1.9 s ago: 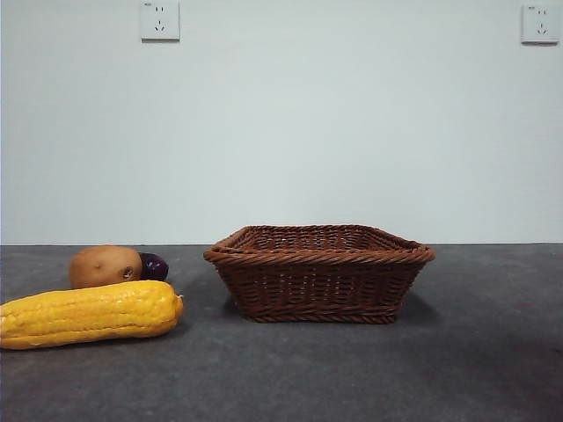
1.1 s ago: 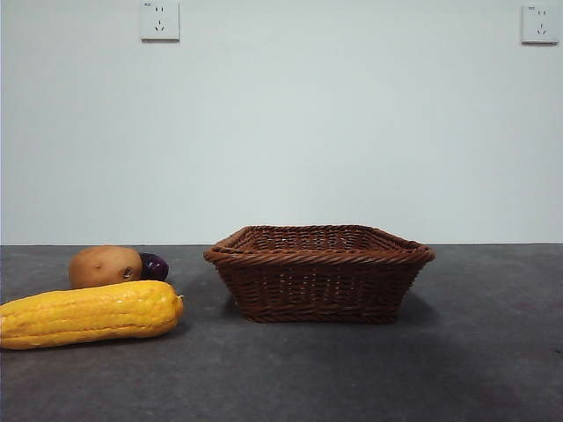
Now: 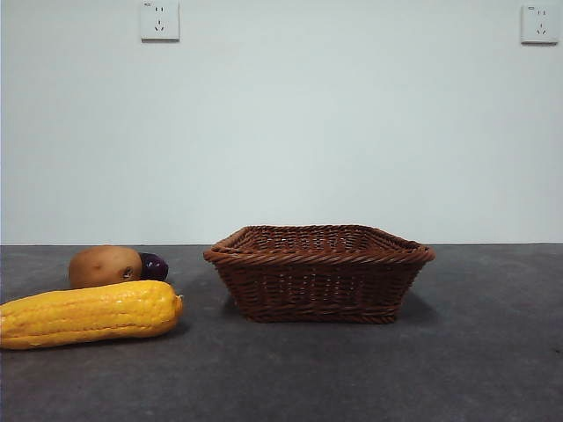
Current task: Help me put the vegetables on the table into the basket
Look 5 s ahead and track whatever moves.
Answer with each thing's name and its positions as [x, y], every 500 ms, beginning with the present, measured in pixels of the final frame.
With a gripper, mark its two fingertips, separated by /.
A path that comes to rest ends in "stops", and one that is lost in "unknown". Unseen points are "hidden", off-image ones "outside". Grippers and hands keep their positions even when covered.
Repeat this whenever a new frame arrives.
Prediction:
brown wicker basket: [318, 273] [318, 273] [318, 273] [318, 273] [318, 273] [318, 273] [330, 274] [348, 221] [378, 7] [373, 4] [373, 25]
yellow corn cob: [89, 315] [89, 315] [89, 315] [89, 315] [89, 315] [89, 315] [89, 315] [89, 315] [89, 315] [89, 315] [80, 278]
left gripper: outside outside outside outside outside outside outside [3, 53]/[14, 49] [91, 218]/[110, 220] [101, 304]/[112, 325] [89, 276]/[95, 293]
right gripper: outside outside outside [486, 63]/[543, 88] [393, 181]/[458, 205] [363, 240]/[405, 250] [372, 248]/[388, 247] [376, 180]/[388, 176] outside outside outside

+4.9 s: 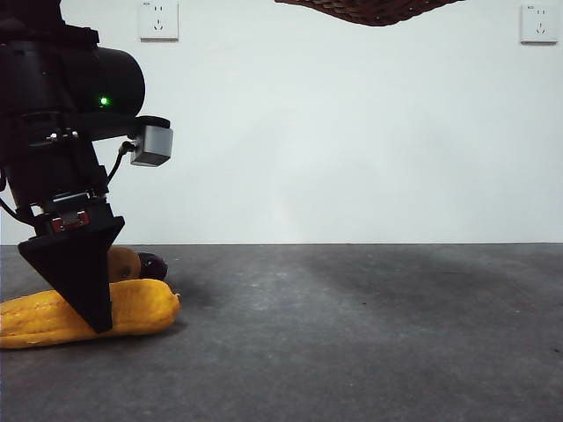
brown wicker basket: [371, 4] [381, 107] [350, 187] [289, 218] [289, 222] [345, 153] [399, 98] [408, 90] stops
yellow corn cob: [87, 314] [53, 136] [95, 39] [229, 123] [283, 215] [352, 159] [406, 109] [416, 101] [417, 101] stops
left gripper: [100, 312]/[106, 331] [45, 133]/[55, 147] [81, 36]/[103, 41] [226, 120]/[264, 120] [271, 193]/[326, 182] [159, 98]/[228, 75] [69, 129]/[143, 113] [60, 215]/[143, 203] [59, 255]/[147, 245] [61, 274]/[148, 266] [70, 280]/[145, 272]
right gripper: outside outside [378, 142]/[394, 136] [332, 162]/[348, 157] [332, 163]/[347, 157] [381, 111]/[395, 105] [427, 61]/[439, 56] [435, 51]/[447, 47] stops

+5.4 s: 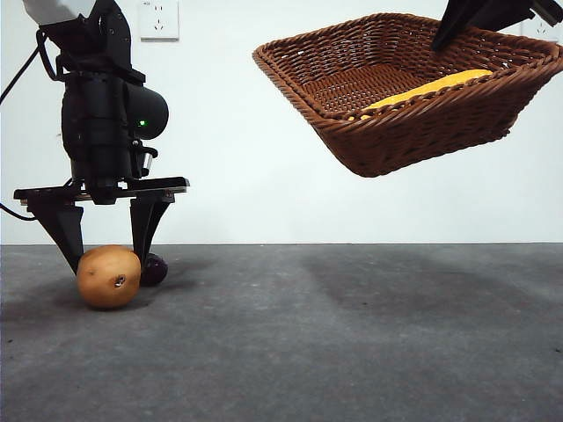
brown wicker basket: [406, 91] [408, 127] [396, 174] [369, 182] [352, 180] [361, 173] [391, 130] [405, 126] [408, 129] [392, 173] [359, 214]
yellow corn cob: [421, 104] [419, 134] [401, 177] [372, 189] [356, 188] [365, 179] [397, 137] [413, 130] [418, 132] [395, 178] [357, 223]
orange-brown potato: [108, 277] [126, 163] [175, 23] [254, 67] [314, 146] [322, 142] [361, 104] [382, 102] [386, 106] [364, 151] [330, 192]
purple eggplant: [132, 268] [132, 268] [132, 268] [132, 268] [132, 268] [132, 268] [132, 268] [132, 268] [133, 256] [154, 123] [270, 67]
left gripper: [81, 281]/[140, 273] [100, 164]/[155, 155] outside outside [286, 153]/[359, 129] [196, 75]/[255, 38] [104, 175]/[169, 156] [105, 275]/[170, 261] [114, 267]/[161, 259] [139, 131]/[175, 124] [258, 88]/[296, 64]
right gripper: [434, 50]/[446, 46] [433, 85]/[446, 80] [419, 132]/[433, 126] [395, 141]/[409, 135] [381, 139]/[395, 134] [390, 132]/[403, 126] [419, 94]/[431, 89] [429, 84]/[442, 80] [432, 85]/[444, 81] [420, 130]/[433, 125] [398, 173]/[411, 168]

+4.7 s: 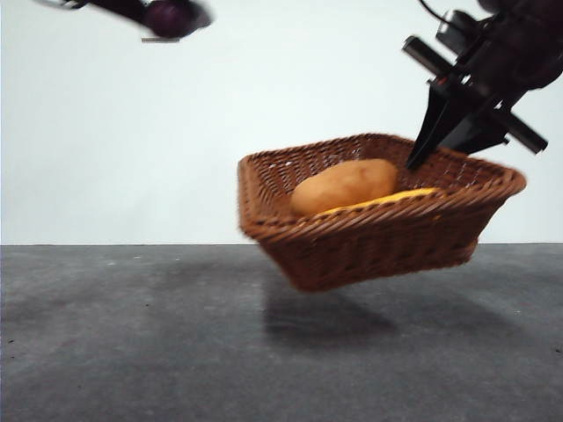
brown wicker basket: [376, 210] [348, 217] [349, 230] [348, 232] [353, 214] [379, 173] [440, 227] [473, 266] [473, 277] stops
yellow corn cob: [374, 217] [347, 226] [346, 236] [344, 236] [352, 219] [364, 164] hidden hidden hidden hidden hidden
orange-brown potato: [344, 189] [321, 195] [319, 206] [316, 204] [316, 188] [344, 146] [408, 204] [445, 243] [449, 251] stops
purple eggplant: [171, 17] [329, 98] [347, 130] [348, 154] [361, 177] [384, 141] [443, 196] [477, 240] [479, 256] stops
left gripper: [155, 27]/[194, 16] [320, 125]/[358, 94] [334, 154]/[373, 124] [326, 162]/[379, 120] [337, 157]/[393, 98] outside outside outside outside outside outside
right gripper: [408, 169]/[421, 163] [392, 175]/[405, 171] [388, 182]/[402, 176] [383, 182]/[397, 177] [387, 165]/[401, 160] [413, 132]/[426, 127] [468, 185]/[481, 181] [502, 231]/[514, 228] [501, 247]/[531, 250] [516, 133]/[553, 143] outside

